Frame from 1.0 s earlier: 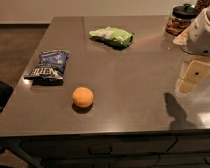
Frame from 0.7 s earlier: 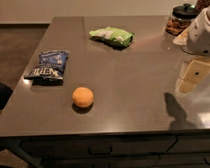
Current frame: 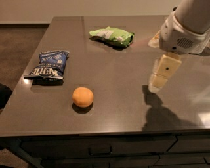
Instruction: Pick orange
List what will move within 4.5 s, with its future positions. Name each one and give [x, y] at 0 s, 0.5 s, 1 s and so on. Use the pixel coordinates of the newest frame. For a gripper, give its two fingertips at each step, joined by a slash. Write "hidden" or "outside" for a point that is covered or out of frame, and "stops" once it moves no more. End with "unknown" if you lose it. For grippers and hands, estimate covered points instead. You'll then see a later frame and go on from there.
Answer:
orange: [83, 97] [83, 97] [83, 97] [83, 97] [83, 97] [83, 97] [83, 97] [85, 89] [88, 75] [90, 69]
robot gripper: [153, 90]/[150, 44] [130, 89]/[130, 47] [111, 94]/[114, 53] [101, 106]/[103, 63] [92, 114]/[94, 71] [84, 115]/[87, 76] [80, 112]/[83, 84] [83, 100]/[85, 81] [86, 86]/[88, 68] [88, 80]/[91, 61]

